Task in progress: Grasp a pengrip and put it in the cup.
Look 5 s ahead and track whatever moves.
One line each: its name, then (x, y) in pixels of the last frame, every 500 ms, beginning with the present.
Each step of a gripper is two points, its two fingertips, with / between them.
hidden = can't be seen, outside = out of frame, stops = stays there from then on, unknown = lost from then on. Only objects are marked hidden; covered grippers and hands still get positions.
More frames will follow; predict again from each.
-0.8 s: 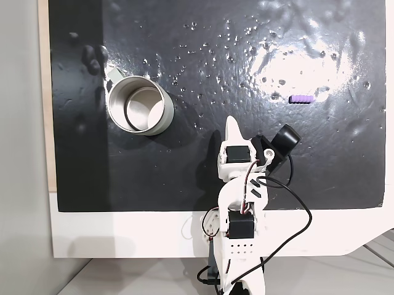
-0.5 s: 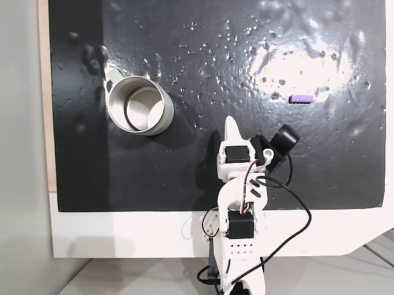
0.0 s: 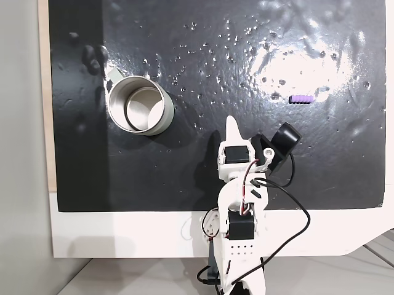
purple pen grip: (301, 99) (301, 99) (301, 99) (301, 99) (301, 99) (301, 99) (300, 101) (299, 106) (298, 107) hidden hidden
gripper: (236, 118)/(236, 118) (257, 117)/(257, 117) (294, 112)/(294, 112) (323, 103)/(328, 92) (322, 107)/(330, 86) (315, 104)/(321, 84) (305, 109)/(308, 92) (306, 108)/(306, 107) (306, 108)/(306, 107) (264, 100)/(264, 99) (178, 96)/(178, 96)

